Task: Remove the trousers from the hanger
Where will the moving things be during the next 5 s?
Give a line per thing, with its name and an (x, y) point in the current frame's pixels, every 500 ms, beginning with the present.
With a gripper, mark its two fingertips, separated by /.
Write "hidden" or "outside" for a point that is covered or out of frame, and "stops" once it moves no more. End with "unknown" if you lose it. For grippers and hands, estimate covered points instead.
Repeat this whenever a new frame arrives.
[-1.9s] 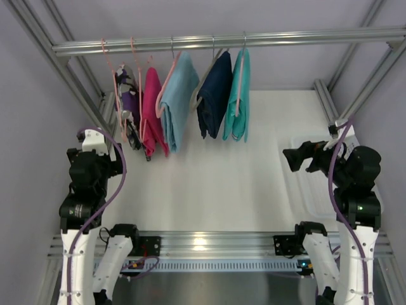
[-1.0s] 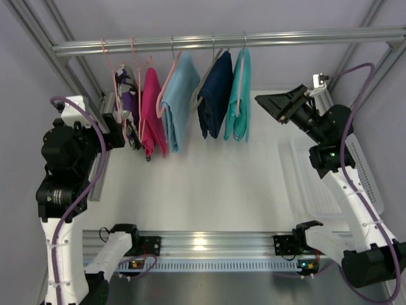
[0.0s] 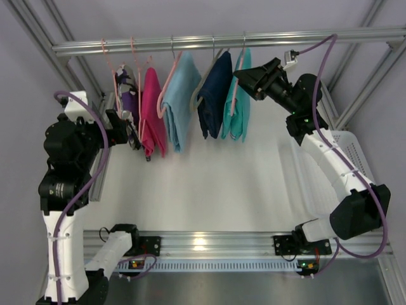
teal trousers: (238, 97) (234, 97) (238, 96) (234, 98) (236, 99) (234, 99) (255, 94) (245, 95) (256, 97) (255, 100) (257, 104)
pink hanger with metal hook: (239, 75) (237, 75) (240, 75) (240, 76) (241, 76) (242, 76) (254, 70) (254, 70) (258, 72) stops
robot's left gripper: (96, 123)/(125, 120) (97, 122)/(126, 119) (101, 123)/(129, 120) (103, 123)/(130, 121) (106, 123)/(133, 121) (109, 124)/(135, 122) (110, 122)/(136, 120) (110, 123)/(137, 121) (113, 125)/(138, 123) (114, 123)/(139, 121) (115, 123)/(140, 121)
robot's right gripper: (234, 73)/(236, 80) (225, 78)/(227, 85) (228, 83)/(229, 85) (228, 80)/(228, 82) (231, 80)/(232, 82) (232, 79)/(233, 81) (246, 77)/(247, 79) (245, 73)/(245, 75) (250, 75)/(250, 77) (250, 74)/(250, 76) (249, 70)/(249, 73)

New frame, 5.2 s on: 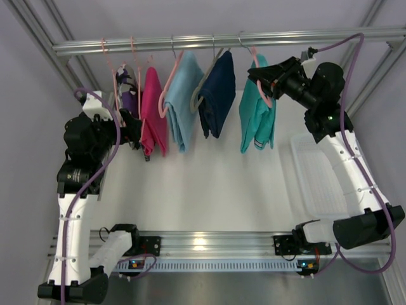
teal trousers: (258, 105) (257, 100) (249, 111) (241, 108) (241, 108) (246, 98) (250, 108) (254, 121) (260, 131) (259, 141) (254, 151)
pink hanger with metal hook: (258, 70) (256, 72) (251, 75) (243, 76) (245, 75) (255, 69) (262, 85) (270, 99) (273, 110) (273, 119) (271, 129)
robot's left gripper: (115, 123)/(140, 121) (114, 123)/(140, 121) (114, 123)/(139, 122) (114, 125)/(139, 124) (114, 126)/(140, 125) (115, 127)/(140, 127) (135, 116)/(157, 124) (171, 95)/(189, 119) (229, 86)/(240, 117) (268, 94)/(272, 118) (277, 99)/(279, 108)
robot's right gripper: (250, 70)/(250, 73) (247, 74)/(248, 78) (244, 72)/(250, 76) (238, 79)/(241, 82) (242, 80)/(247, 82) (248, 75)/(253, 75) (260, 93)/(265, 91) (272, 115)/(279, 112) (273, 124)/(280, 120) (277, 134)/(284, 128) (277, 146)/(283, 139)

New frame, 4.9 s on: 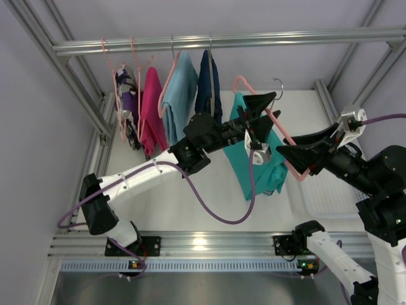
teal trousers: (256, 150) (248, 164) (246, 167) (244, 163) (244, 160) (245, 160) (247, 160) (250, 161) (258, 166) (269, 161) (312, 125)
pink hanger with metal hook: (271, 127) (265, 143) (260, 146) (255, 131) (251, 110) (255, 120) (256, 122) (256, 128) (251, 142) (250, 150) (243, 168)
robot's left gripper: (276, 95)/(280, 111) (274, 117)/(275, 119) (271, 123)/(271, 126) (259, 96)/(260, 99) (253, 73)/(255, 77) (259, 87)/(261, 90) (263, 91)/(264, 94) (257, 99)/(259, 102) (247, 113)/(249, 117) (242, 127)/(244, 131) (236, 134)/(238, 138)
robot's right gripper: (278, 145)/(283, 138) (271, 148)/(279, 138) (268, 155)/(282, 141) (317, 143)/(345, 134) (280, 177)/(299, 153) (264, 172)/(278, 148) (257, 163)/(270, 140) (268, 141)/(269, 140) (298, 127)/(299, 126) (312, 113)/(314, 112) (352, 84)/(353, 84)

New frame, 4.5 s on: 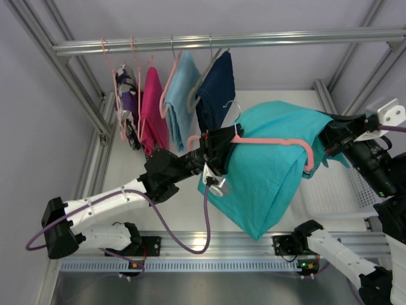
teal trousers: (270, 160) (315, 123) (359, 104) (384, 154) (358, 148) (355, 168) (352, 168) (336, 165) (321, 164) stops
pink hanger with metal hook: (249, 150) (242, 170) (237, 186) (241, 185) (249, 177) (257, 169) (262, 160) (264, 152) (260, 155) (248, 173) (241, 193)
robot's left gripper: (242, 127)/(244, 131) (236, 137)/(238, 140) (242, 164)/(242, 166) (246, 157)/(247, 160) (255, 149)/(256, 151) (259, 141)/(260, 144) (260, 134)/(261, 137) (259, 123)/(260, 126) (260, 126)/(261, 130) (248, 146)/(249, 148) (246, 173)/(247, 174)
robot's right gripper: (315, 111)/(316, 111) (355, 81)/(356, 80) outside outside outside (375, 132)/(376, 131) (381, 134)/(382, 134) (383, 122)/(384, 122) (324, 163)/(341, 150) (343, 158)/(384, 152) (324, 123)/(363, 110)

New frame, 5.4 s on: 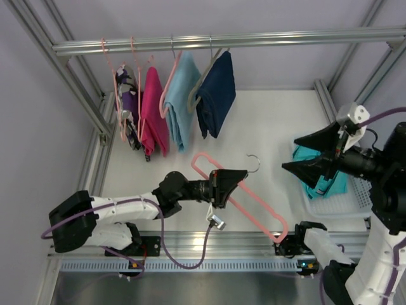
pink hanger with metal hook: (240, 196) (244, 193) (246, 190) (251, 186) (256, 181) (264, 176) (291, 149) (325, 100) (351, 75) (350, 63) (349, 60)
robot's left gripper: (248, 174)/(248, 175) (252, 171)/(253, 172) (254, 169)/(255, 170) (258, 166)/(259, 166) (258, 162)/(259, 164) (251, 163)/(254, 171) (225, 111)/(245, 142) (226, 84)/(252, 116) (210, 81)/(237, 108) (212, 92)/(237, 117) (210, 90)/(236, 114)
robot's right gripper: (283, 162)/(294, 140) (270, 201)/(273, 182) (268, 206)/(272, 192) (268, 204)/(269, 199) (276, 191)/(277, 190) (281, 185)/(281, 185) (308, 170)/(309, 170) (331, 111)/(332, 110) (355, 90)/(356, 90) (355, 77)/(356, 77) (352, 81)/(353, 81)

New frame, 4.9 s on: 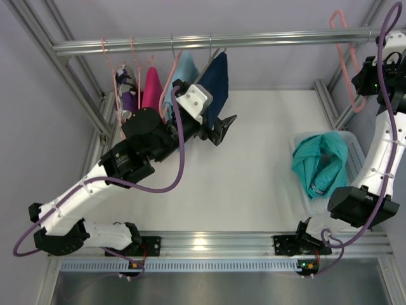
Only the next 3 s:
pink hanger with metal hook: (349, 60) (351, 61) (353, 62) (354, 64) stops
robot's left gripper: (210, 91)/(236, 115) (210, 91)/(236, 114) (208, 90)/(234, 112) (203, 86)/(228, 106) (153, 68)/(183, 80) (102, 98)/(135, 104) (69, 123)/(104, 122)
robot's right gripper: (353, 80)/(354, 80) (354, 82)/(355, 81) (357, 79)/(359, 79) (353, 83)/(384, 79) (339, 89)/(376, 80) (272, 114)/(296, 103) (282, 133)/(308, 120)

